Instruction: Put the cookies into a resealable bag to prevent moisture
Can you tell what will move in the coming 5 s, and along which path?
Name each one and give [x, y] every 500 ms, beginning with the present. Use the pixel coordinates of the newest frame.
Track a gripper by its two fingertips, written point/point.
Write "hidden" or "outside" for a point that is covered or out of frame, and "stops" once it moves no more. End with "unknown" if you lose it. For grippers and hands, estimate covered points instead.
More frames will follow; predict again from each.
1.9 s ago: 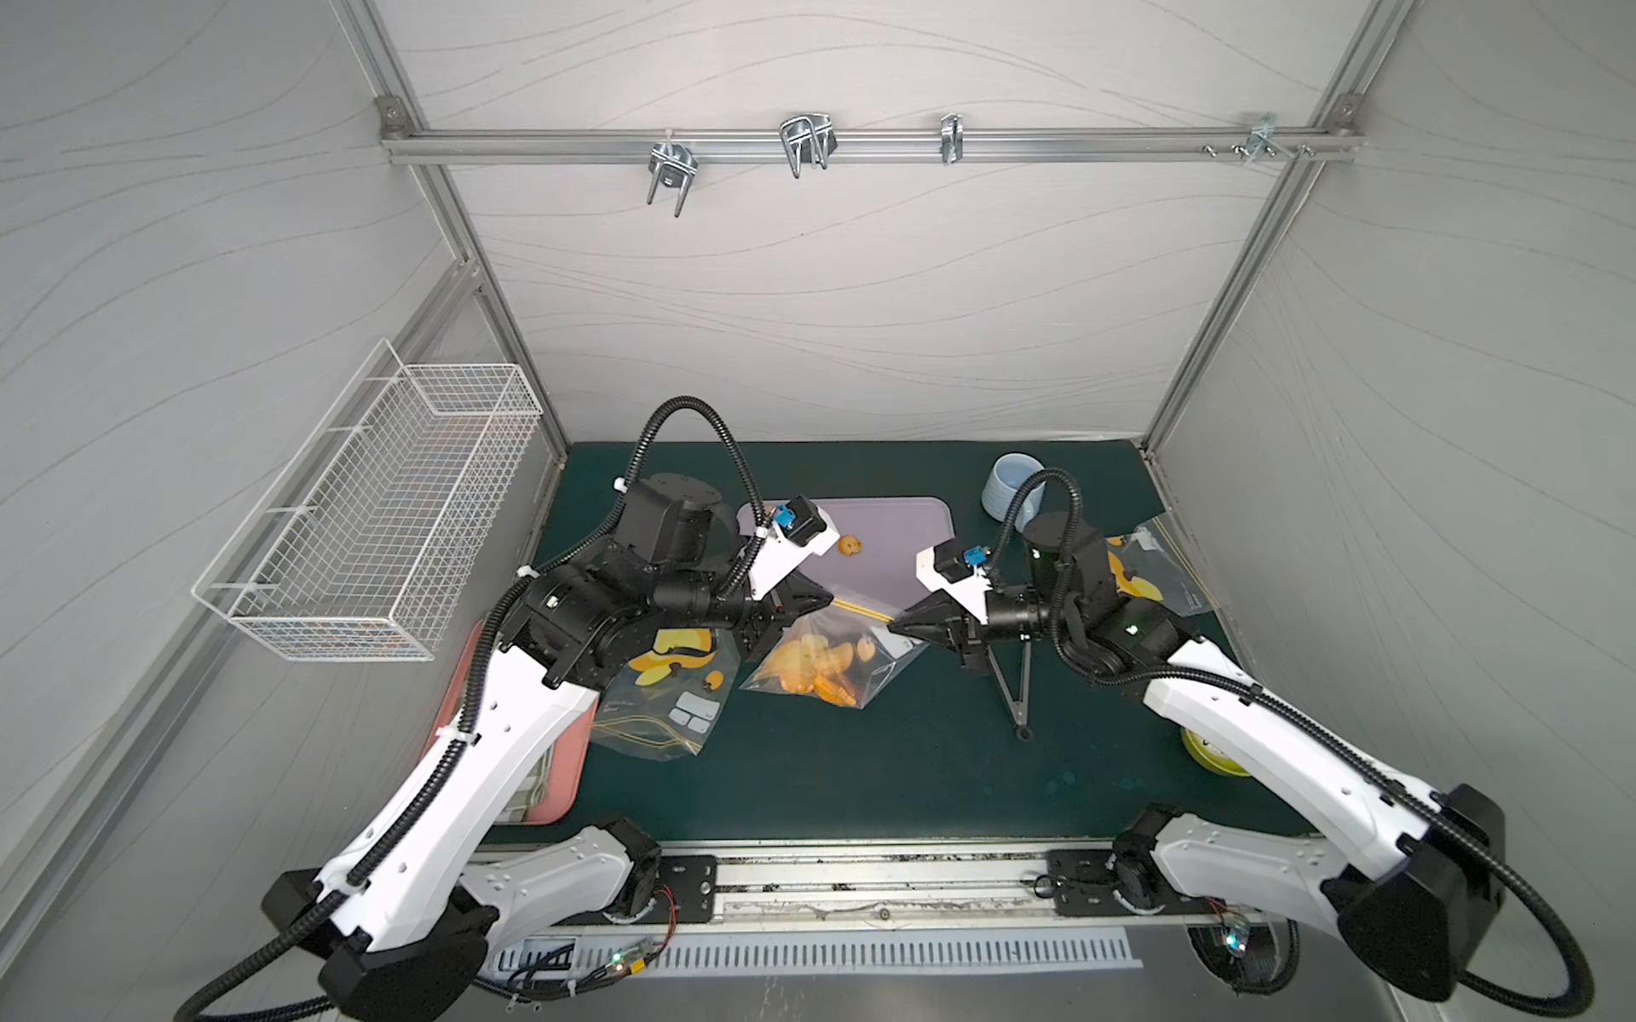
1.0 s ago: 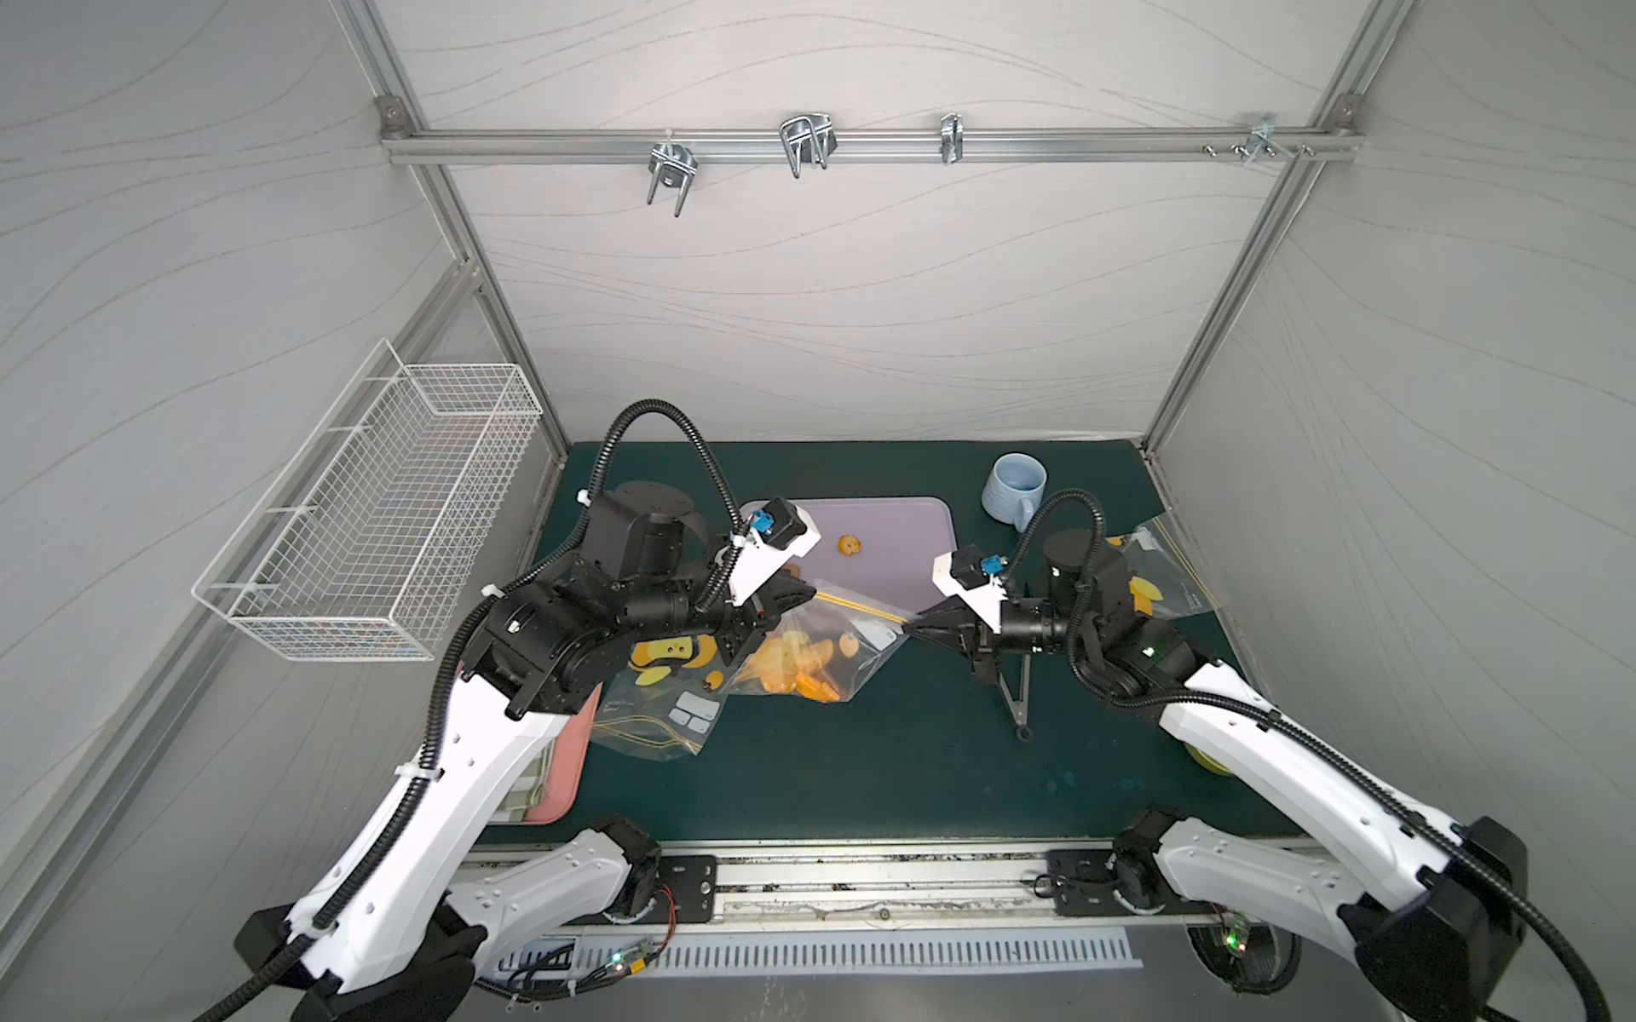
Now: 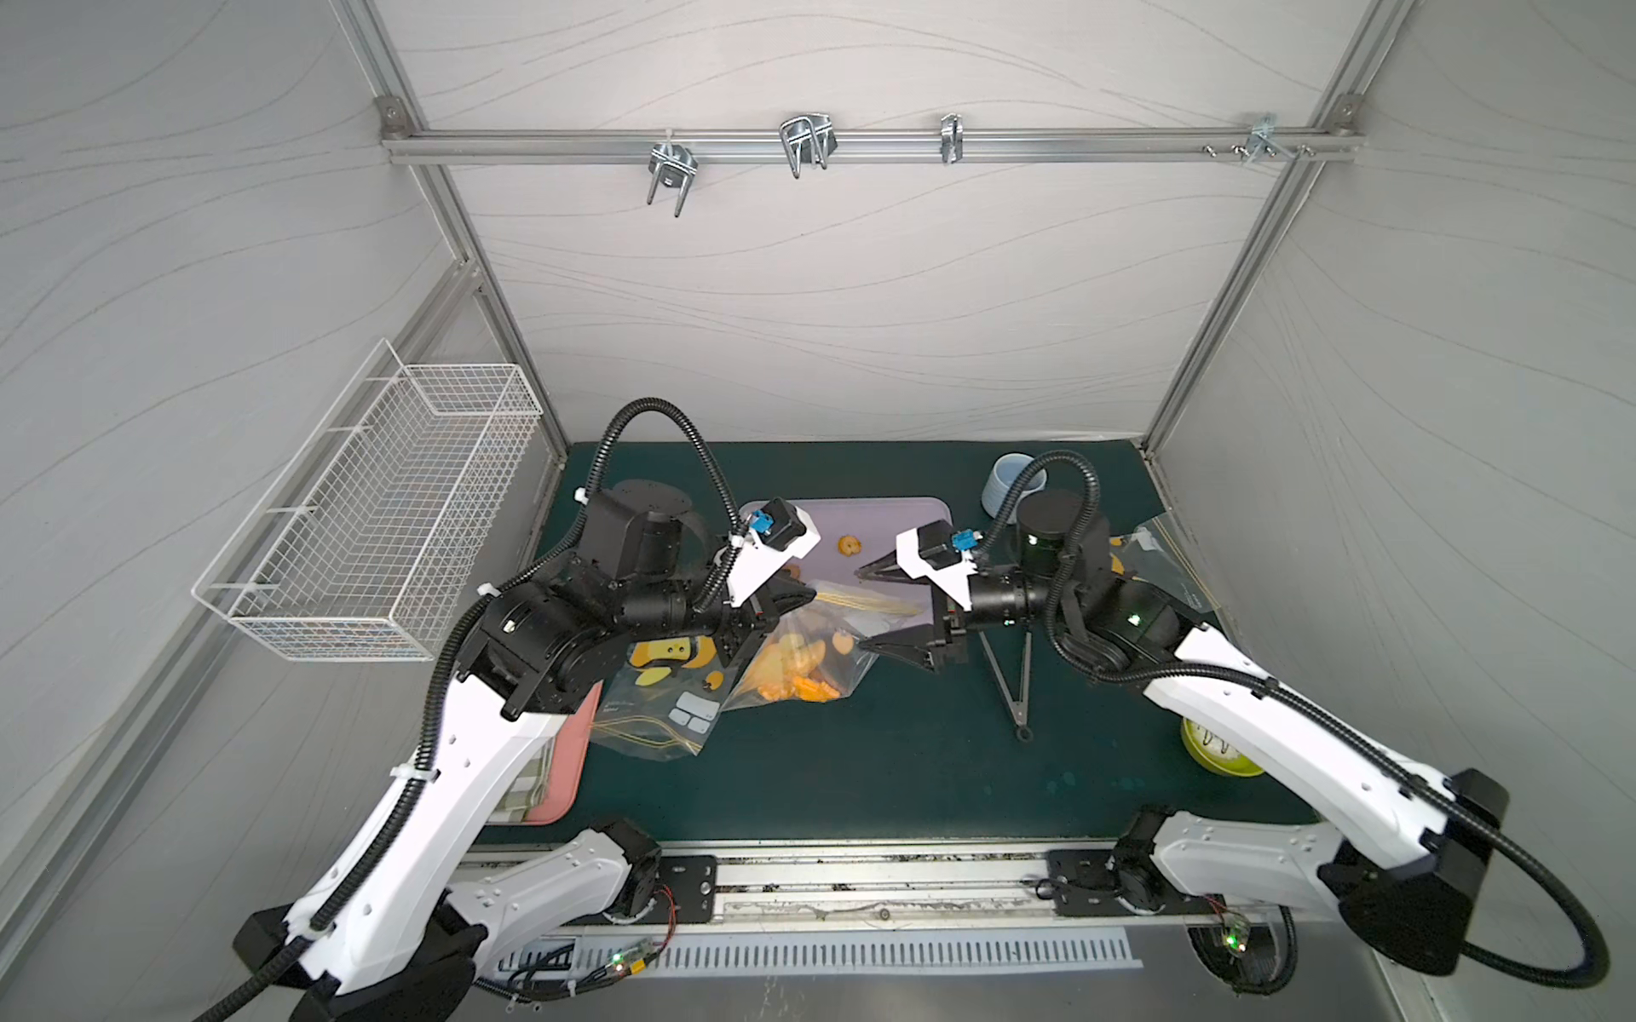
robot's right gripper: [862, 638]/[862, 574] [819, 626]/[817, 595] [816, 614]/[815, 602] [826, 616]/[826, 613] [852, 619]/[852, 613] [876, 615]/[876, 613] [898, 625]/[898, 622] [909, 625]/[910, 625] [893, 634]/[899, 594] [881, 613]/[881, 613] [861, 636]/[862, 601]

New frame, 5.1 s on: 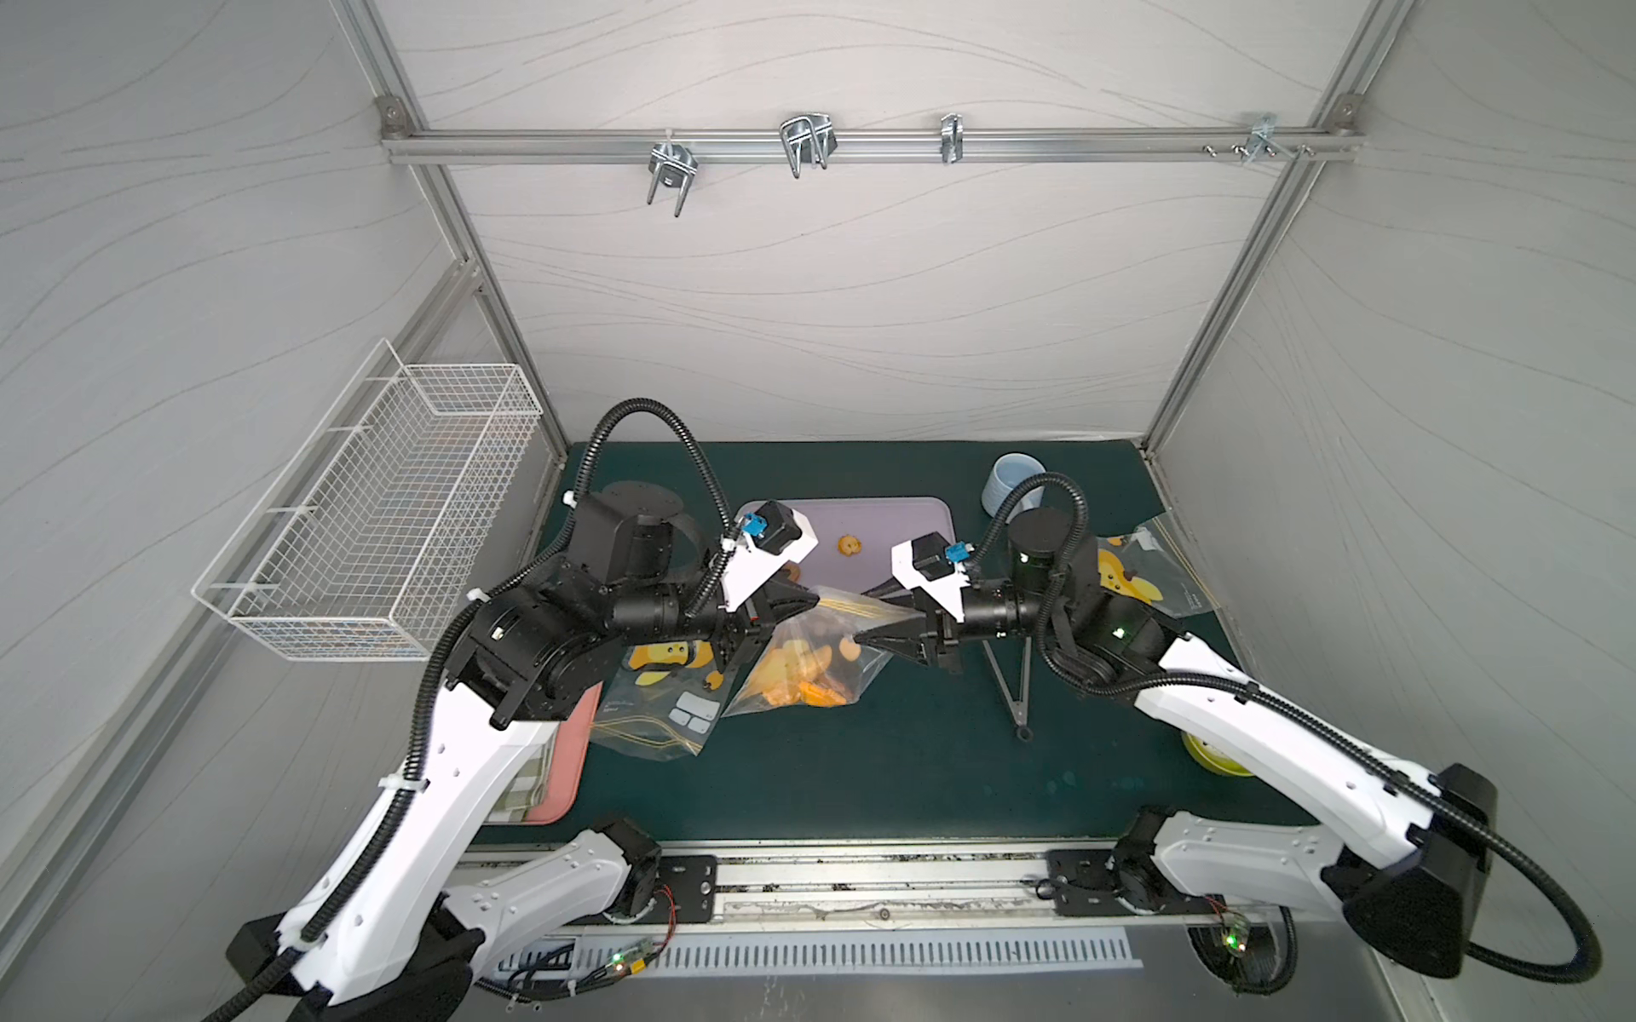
robot's right gripper: [855, 636]/[855, 604] [879, 659]/[882, 620] [897, 639]/[900, 627] [899, 634]/[900, 633] [884, 657]/[888, 625] [882, 637]/[883, 633] [876, 640]/[878, 624] [865, 644]/[869, 611] [852, 622]/[852, 621] [835, 642]/[836, 605] [827, 624]/[828, 620]

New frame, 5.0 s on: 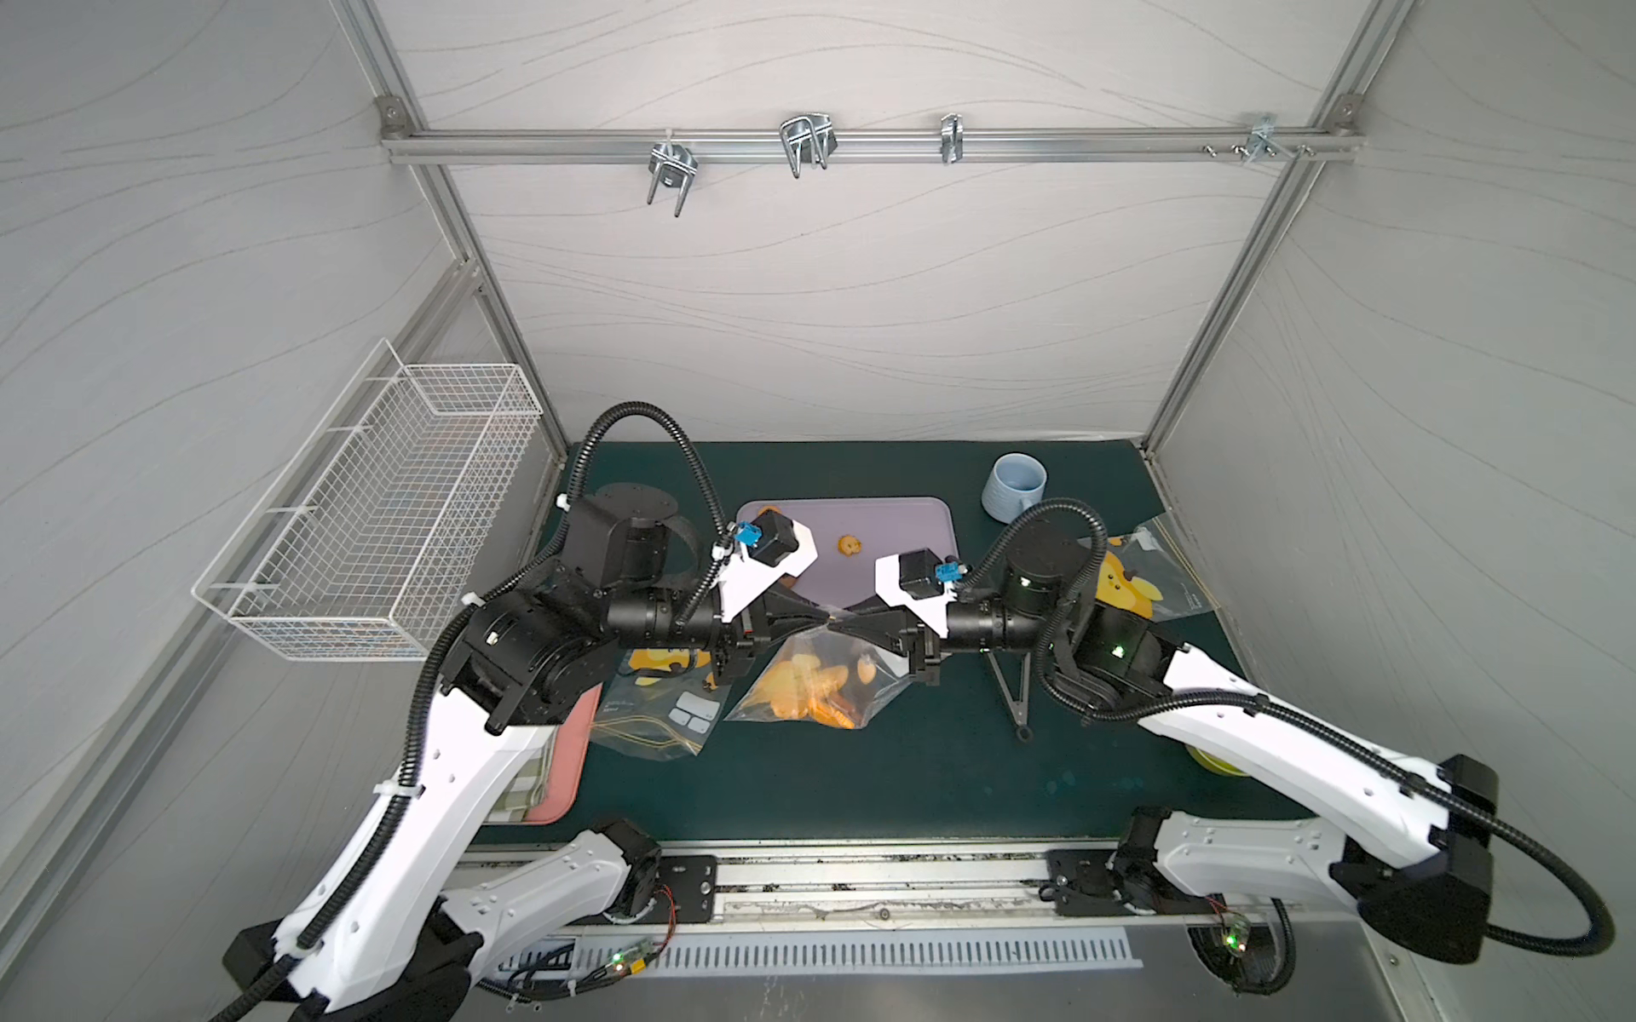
robot's right gripper: [827, 624]/[828, 621] [848, 627]/[849, 626] [893, 623]/[894, 621] [909, 657]/[922, 613] [920, 647]/[927, 625] [899, 631]/[899, 629] [876, 630]/[876, 629] [869, 628]/[869, 627] [847, 624]/[848, 619] [840, 629]/[841, 615] [830, 622]/[831, 609]

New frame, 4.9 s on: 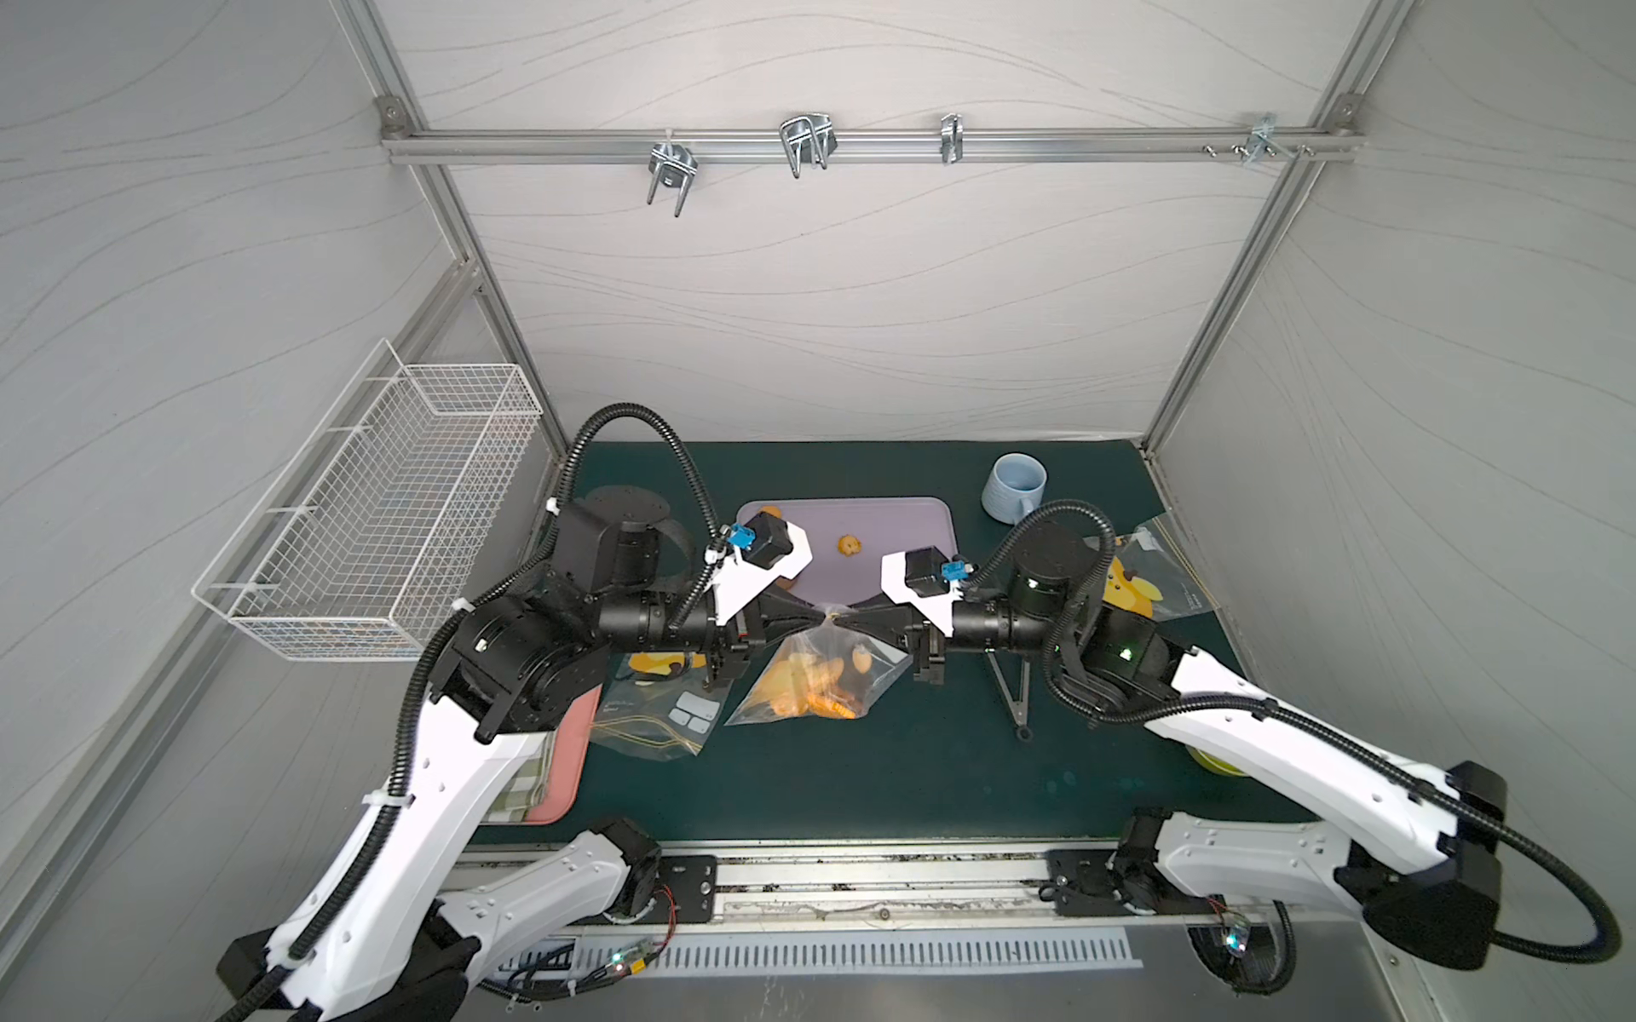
clear zip bag filled with orange cookies: [821, 669] [821, 667] [824, 665] [826, 663] [841, 669] [924, 603] [1025, 549] [1086, 550] [1102, 556] stops
robot's left gripper: [822, 615]/[823, 616] [824, 612]/[824, 613] [825, 611]/[825, 612] [825, 611]/[825, 612] [825, 599]/[831, 619] [779, 529]/[833, 580] [761, 547]/[822, 576] [762, 564]/[822, 581] [754, 567]/[813, 569] [671, 592]/[734, 572] [617, 673]/[676, 634]
robot's right gripper: [834, 618]/[834, 618] [822, 620]/[823, 611] [847, 664]/[854, 592] [883, 646]/[889, 612] [877, 624]/[878, 623] [946, 561]/[946, 561] [1047, 512]/[1047, 512] [1094, 507]/[1094, 508] [1143, 539]/[1209, 563] [967, 524]/[1031, 512] [781, 683]/[812, 641]

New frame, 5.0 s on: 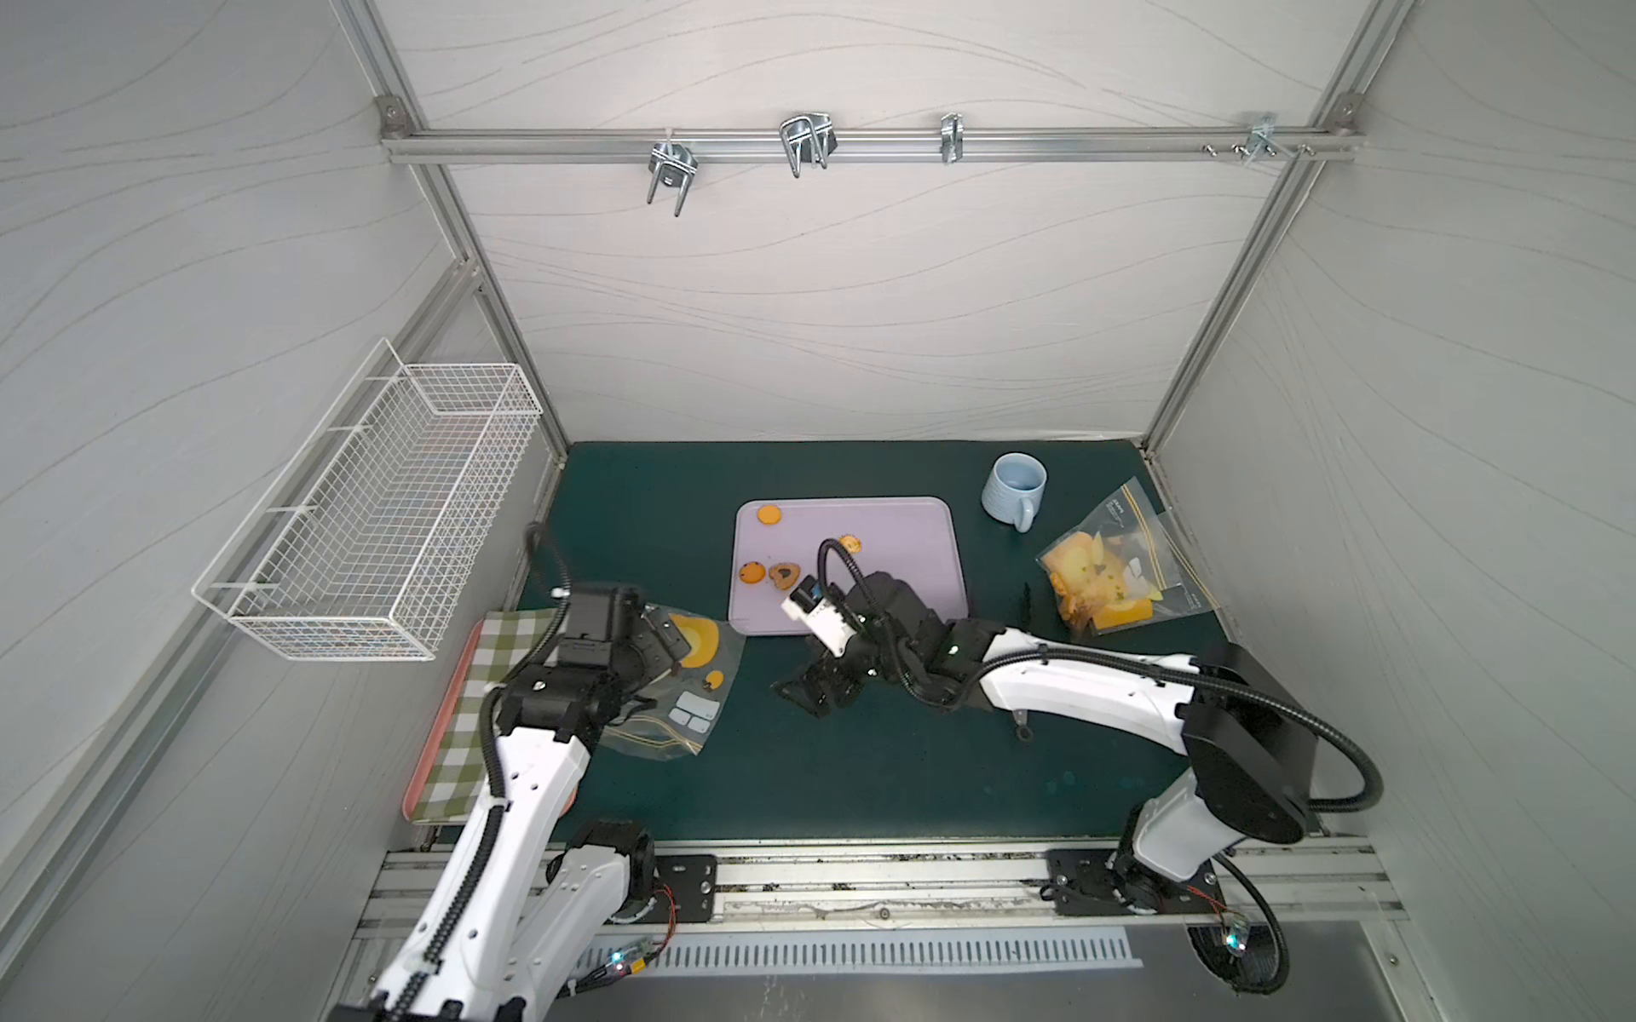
clear zip bag with yellow duck print: [667, 682] [667, 682] [667, 682] [721, 648] [776, 614] [825, 587] [865, 569] [887, 560] [887, 557] [887, 557] [851, 542]
robot's left gripper: [616, 674]/[675, 634] [564, 680]/[605, 621] [571, 675]/[609, 618] [575, 671]/[613, 614] [615, 564]/[663, 524] [711, 546]/[767, 528] [785, 551]/[841, 543] [822, 566]/[876, 565] [826, 567]/[875, 564] [859, 564]/[860, 564] [813, 530]/[813, 530]
robot's right gripper: [780, 683]/[812, 641] [677, 763]/[693, 710] [651, 745]/[665, 705] [679, 720]/[679, 720] [769, 604]/[769, 603] [870, 590]/[871, 590] [891, 579]/[891, 579] [909, 564]/[909, 564] [913, 556]/[913, 556] [917, 557]/[917, 558] [916, 553]/[946, 570]

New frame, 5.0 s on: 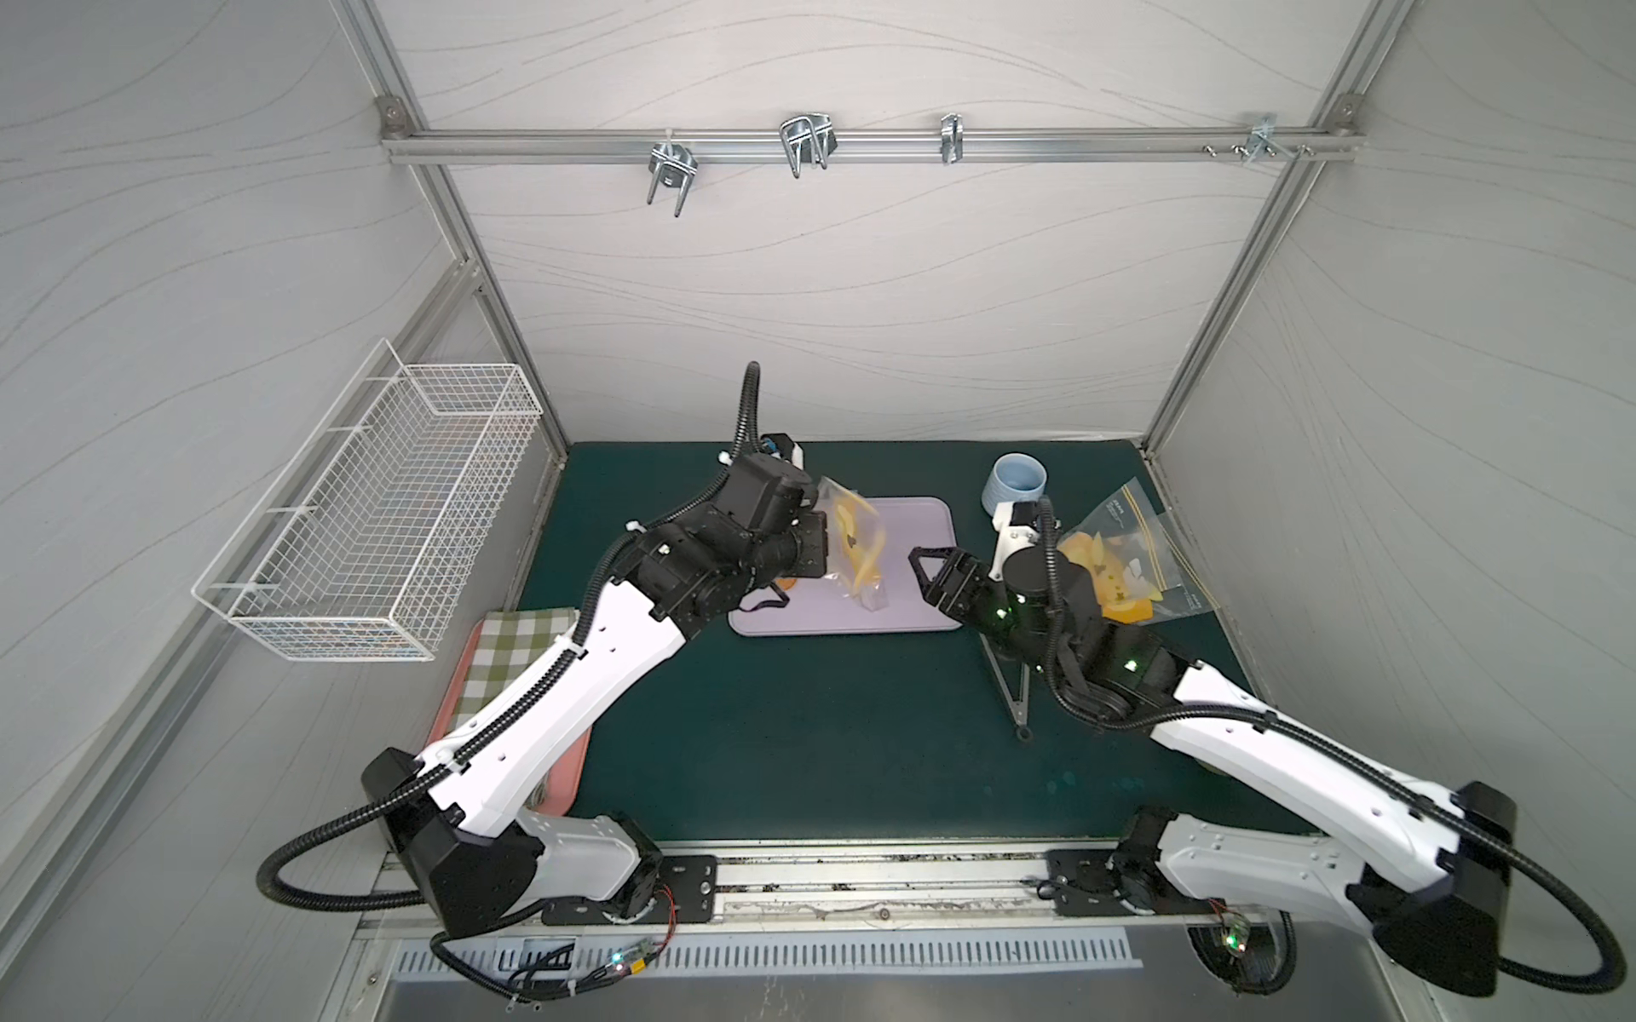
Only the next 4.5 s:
clear zip bag with yellow duck print: [851, 542] [690, 570] [690, 597] [692, 614] stops
metal tongs with black tips: [1012, 669] [1012, 669] [1012, 669] [1012, 669] [1012, 669] [1012, 669] [1014, 663] [959, 628] [897, 600] [879, 587]
robot's left gripper: [812, 530]/[813, 530] [660, 535]/[660, 535] [694, 560]/[695, 560] [716, 565]/[716, 565] stops
robot's right gripper: [916, 553]/[946, 570] [991, 582]/[1036, 595] [1013, 629]/[1060, 642] [1005, 684]/[1066, 699] [991, 678]/[1044, 688] [983, 670]/[1026, 676] [995, 676]/[1026, 680] [991, 641]/[1019, 639] [890, 630]/[913, 616] [887, 601]/[911, 586]

